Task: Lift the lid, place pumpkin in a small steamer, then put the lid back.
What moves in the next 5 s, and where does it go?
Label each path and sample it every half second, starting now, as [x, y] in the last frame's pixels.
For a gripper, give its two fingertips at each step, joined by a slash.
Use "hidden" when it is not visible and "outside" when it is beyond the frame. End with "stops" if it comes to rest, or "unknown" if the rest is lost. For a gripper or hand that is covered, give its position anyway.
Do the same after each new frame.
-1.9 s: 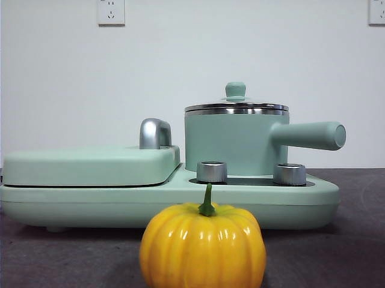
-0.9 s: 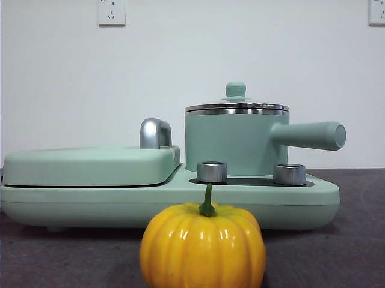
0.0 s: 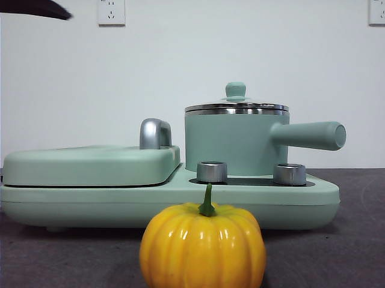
glass lid with green knob: [236, 102] [236, 102] [236, 102] [236, 102] [236, 102] [236, 102] [236, 102] [236, 102] [221, 59] [175, 26] [132, 21]
left gripper: [71, 17]/[105, 0] [144, 29]/[185, 0] [188, 48]/[232, 12] [206, 73]/[250, 53] [218, 92]/[262, 82] [222, 98]/[264, 93] [229, 98]/[257, 98] [233, 97]/[251, 97] [217, 49]/[236, 47] [172, 12]/[191, 11] [132, 1]/[150, 2]

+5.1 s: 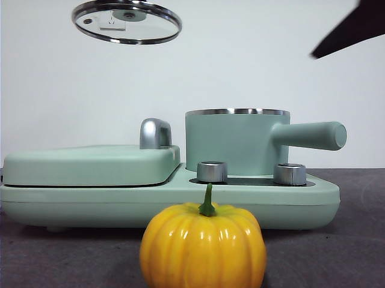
glass lid with green knob: [127, 20] [115, 25] [109, 27] [106, 27] [106, 27] [106, 28] [104, 28] [103, 29] stops
yellow pumpkin: [203, 248] [203, 248] [203, 248] [203, 248] [203, 248] [215, 247] [214, 165] [232, 100] [236, 112] hidden hidden
left gripper: [127, 1]/[145, 1] [116, 6]/[134, 8] [110, 9]/[128, 10] [108, 9]/[126, 11] [107, 9]/[125, 11] [106, 10]/[125, 11] [105, 10]/[123, 12] stops
right gripper: [259, 0]/[313, 56] [163, 52]/[239, 97] [138, 137]/[221, 150] [141, 212]/[229, 197] [144, 271]/[235, 241] [169, 281]/[246, 244] [178, 170]/[246, 158] [204, 102]/[258, 101] [214, 113]/[261, 115] [214, 139]/[258, 140] [212, 142]/[256, 143]

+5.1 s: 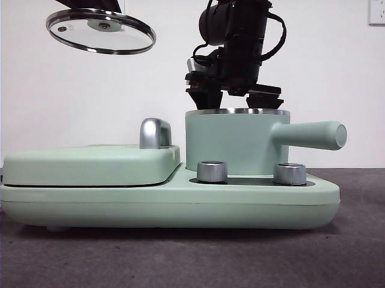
glass lid with green knob: [101, 30] [101, 30] [101, 30] [101, 30] [101, 31] [123, 36] [168, 55] [220, 84] [240, 95] [243, 98] [238, 100]
left gripper: [103, 13]/[121, 14] [103, 13]/[121, 14] [103, 13]/[121, 14] [103, 13]/[121, 14] [102, 13]/[120, 15] [124, 18]/[142, 19] [167, 39]/[185, 40] [218, 73]/[237, 72] [237, 90]/[255, 90] [240, 94]/[258, 93] [235, 96]/[252, 95]
right gripper: [212, 142]/[256, 143] [210, 157]/[254, 157] [203, 153]/[255, 155] [205, 105]/[254, 109] [220, 45]/[270, 57] [259, 5]/[312, 24] [283, 0]/[334, 18] outside outside outside outside

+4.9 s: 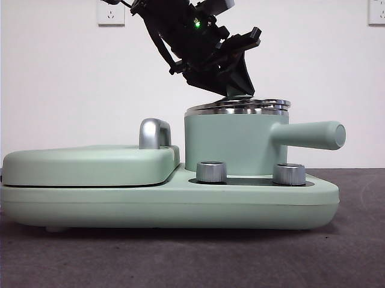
left gripper: [235, 96]/[253, 95] [233, 97]/[252, 97] [223, 99]/[261, 99] [149, 26]/[189, 19] outside outside outside outside outside outside outside

